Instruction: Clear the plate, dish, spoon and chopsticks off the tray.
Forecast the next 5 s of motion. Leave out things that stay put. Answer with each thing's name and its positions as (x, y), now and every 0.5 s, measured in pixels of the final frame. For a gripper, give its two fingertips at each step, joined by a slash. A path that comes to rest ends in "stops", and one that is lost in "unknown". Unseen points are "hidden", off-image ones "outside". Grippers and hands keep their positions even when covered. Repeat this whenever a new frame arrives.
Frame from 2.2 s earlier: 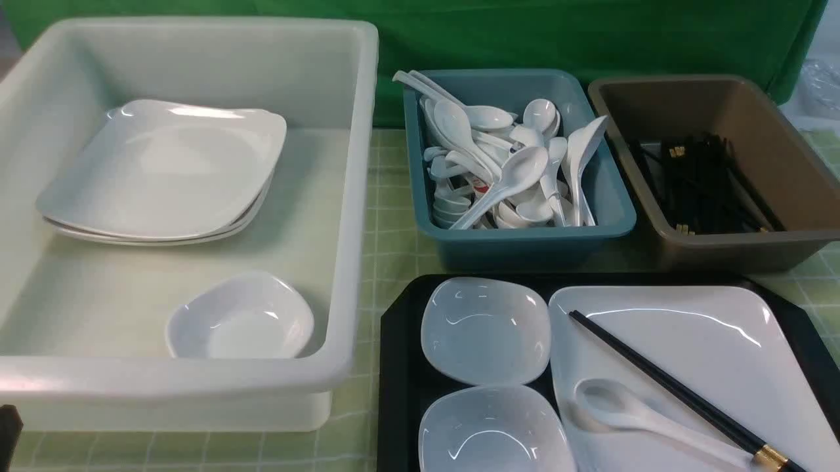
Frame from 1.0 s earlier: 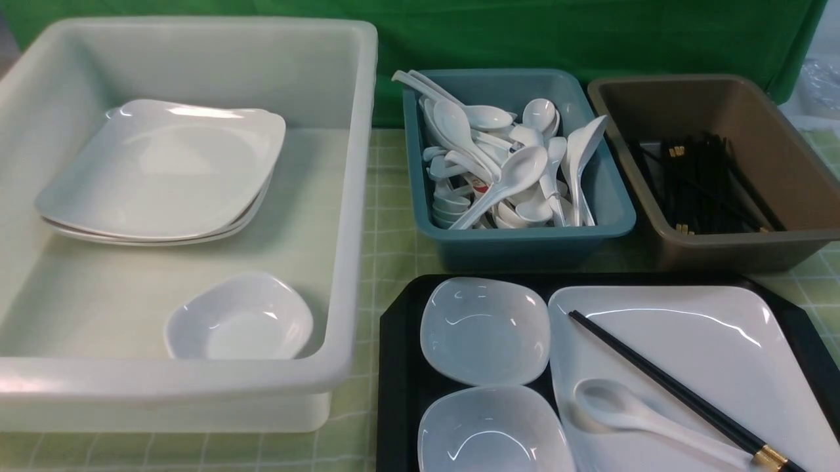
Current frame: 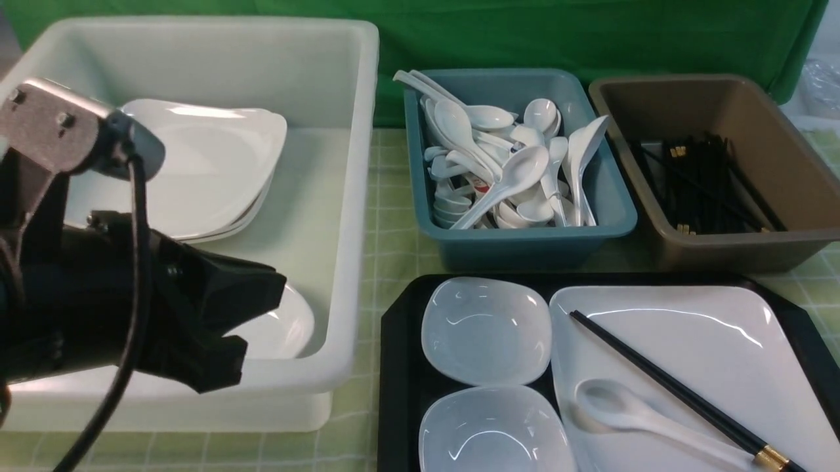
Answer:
black chopsticks with gold bands: (689, 393) (689, 393) (689, 393) (692, 392) (707, 384) (728, 201) (743, 155) (740, 188) (733, 189) stops
white soup spoon: (652, 420) (652, 420) (652, 420) (652, 420) (652, 420) (652, 420) (652, 420) (652, 420) (652, 420) (623, 355) (574, 246)
robot's left gripper: (269, 285)/(272, 286) (273, 279)/(275, 281) (238, 336)/(240, 340) (230, 353)/(232, 356) (231, 354)/(232, 357) (186, 153)/(189, 156) (166, 114)/(170, 117) (183, 163)/(185, 166) stops
robot's right gripper: outside (810, 394)/(839, 386) (716, 396)/(753, 374) (685, 411)/(717, 391) (700, 405)/(710, 397) (688, 209)/(701, 200) (690, 124)/(708, 124) (701, 155)/(740, 148) (688, 457)/(721, 419) (686, 446)/(704, 424) (635, 243)/(642, 239)

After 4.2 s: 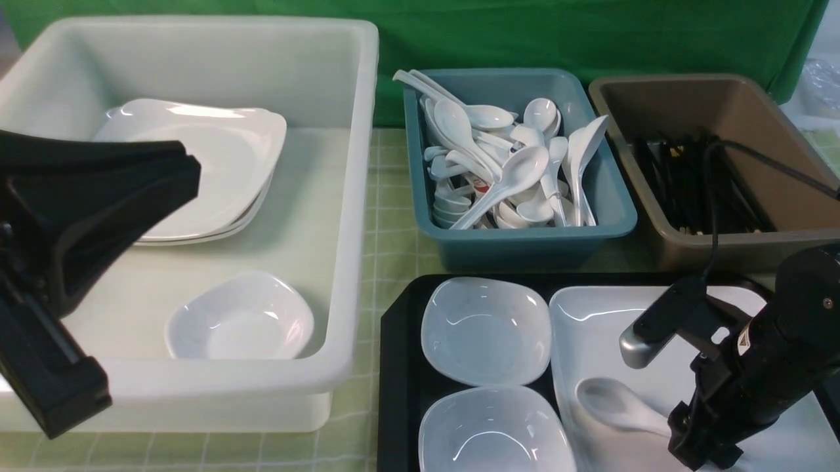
white soup spoon: (652, 420) (603, 311) (554, 203) (508, 135) (482, 131) stops
small white dish: (496, 441) (496, 441) (496, 441) (496, 441) (496, 441) (496, 441) hidden hidden (348, 216) (271, 247) (230, 294)
robot's left gripper: (185, 167)/(188, 170) (188, 172)/(190, 175) (185, 167)/(188, 170) (185, 167)/(188, 170) (286, 277)/(288, 280) outside (546, 468)/outside outside (547, 369)/(550, 373) (254, 270)/(256, 273) (266, 310)/(268, 312)
robot's right gripper: (681, 451)/(712, 412) (702, 437)/(707, 431) (595, 133)/(602, 131) (534, 132)/(572, 121) (684, 314)/(702, 301) outside outside outside outside outside outside

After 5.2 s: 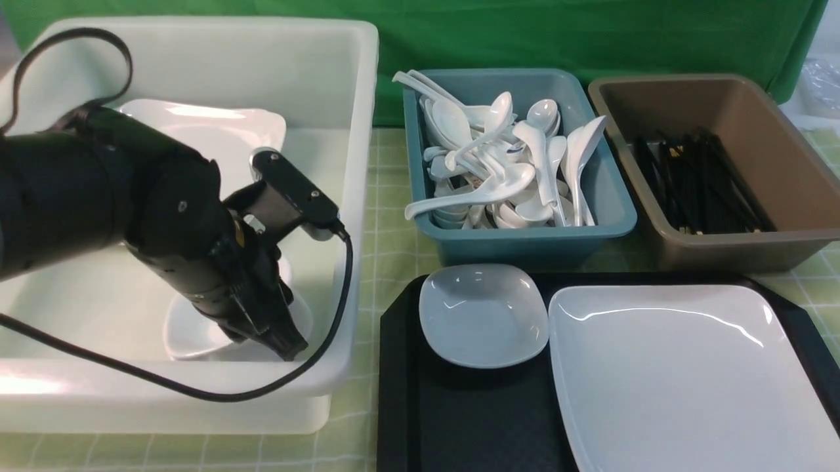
small white dish: (483, 316) (483, 316) (483, 316) (483, 315) (496, 268) (332, 237) (220, 252) (227, 278) (234, 304) (236, 315) (236, 315)
robot's left gripper: (263, 315)/(274, 327) (275, 202)/(322, 244) (513, 371)/(520, 387) (507, 332)/(528, 375) (523, 343)/(525, 346) (335, 194)/(337, 197) (250, 290)/(252, 292) (250, 298)/(276, 331) (242, 201)/(255, 213) (202, 299)/(202, 300) (202, 300)/(203, 301)
robot's right gripper: outside outside outside outside outside outside outside outside (756, 424)/(764, 418) outside/(627, 471) outside/(613, 468)

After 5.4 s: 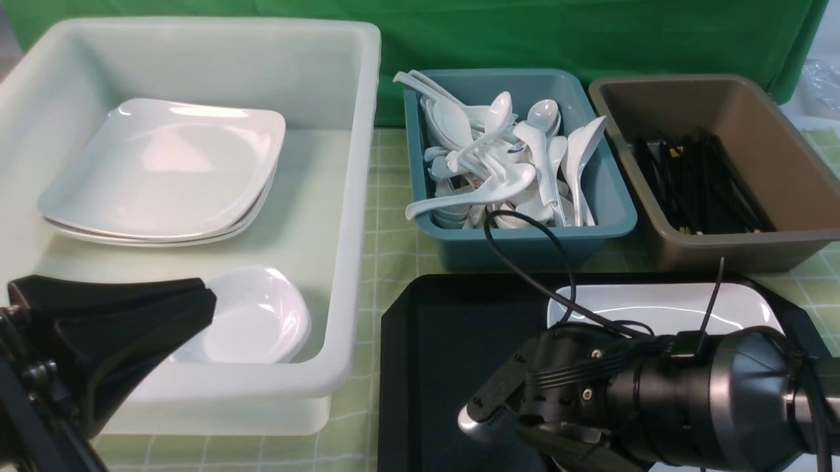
white square plate: (688, 388) (651, 373) (581, 308) (407, 77) (167, 18) (139, 84) (143, 125) (153, 153) (160, 164) stops
robot's left gripper: (203, 300)/(205, 301) (204, 301)/(205, 302) (180, 287)/(181, 288) (55, 311)/(57, 312) outside outside outside outside outside (3, 282)/(4, 283) (8, 263)/(9, 264)
robot's right gripper: outside outside (568, 400)/(574, 392) (436, 124)/(441, 112) (216, 82)/(217, 73) (180, 161)/(179, 154) (195, 204)/(194, 199) (207, 202)/(208, 170) (228, 171)/(242, 129) (412, 90)/(414, 88) (574, 207)/(578, 202)

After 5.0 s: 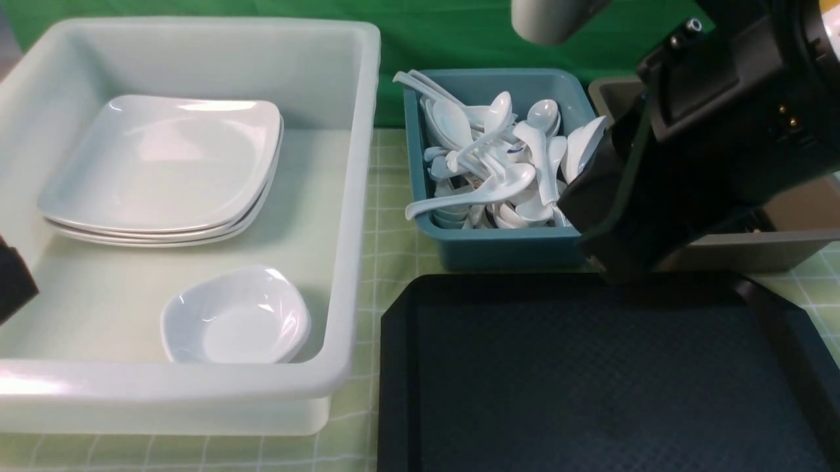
robot's left gripper: (8, 263)/(9, 264) (8, 263)/(10, 265) (7, 264)/(9, 265) (7, 264)/(8, 266) (6, 263)/(7, 265) outside outside stops
robot's right gripper: (574, 207)/(578, 202) (624, 164)/(626, 162) outside outside outside outside outside stops

